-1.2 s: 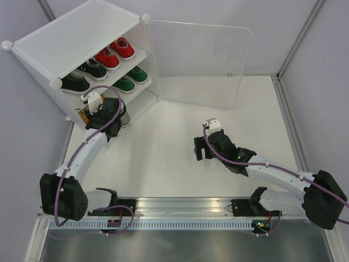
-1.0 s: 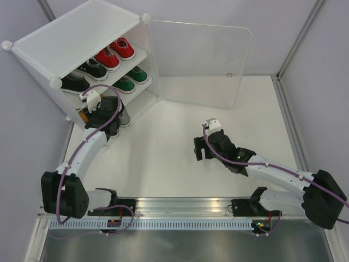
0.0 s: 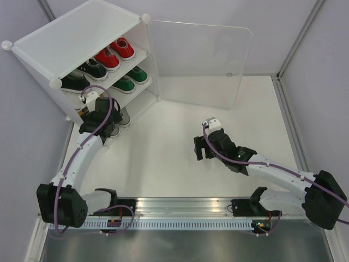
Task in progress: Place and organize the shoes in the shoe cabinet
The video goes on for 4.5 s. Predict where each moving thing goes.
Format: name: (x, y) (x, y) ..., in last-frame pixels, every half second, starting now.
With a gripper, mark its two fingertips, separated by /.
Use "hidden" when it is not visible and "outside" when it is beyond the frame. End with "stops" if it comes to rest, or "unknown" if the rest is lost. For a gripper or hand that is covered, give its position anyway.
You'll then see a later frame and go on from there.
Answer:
translucent cabinet door: (200, 64) (200, 64) (200, 64) (186, 74) (171, 85) (155, 96) (127, 93) (116, 89) stops
robot's left gripper: (97, 126)/(113, 117) (107, 124)/(125, 115) (110, 118)/(129, 117) (105, 125)/(125, 123) (104, 125)/(123, 124) (95, 126)/(115, 126) (80, 135)/(99, 130) (78, 142)/(96, 134) (75, 157)/(94, 150) (66, 179)/(85, 171)
robot's right gripper: (195, 150)/(211, 144) (208, 117)/(227, 116) (244, 79)/(262, 85) (241, 67)/(256, 68) (209, 87)/(221, 80) (160, 129)/(169, 115) (108, 123)/(120, 110) (93, 109)/(108, 99) (145, 118)/(163, 109) (223, 131)/(244, 129)

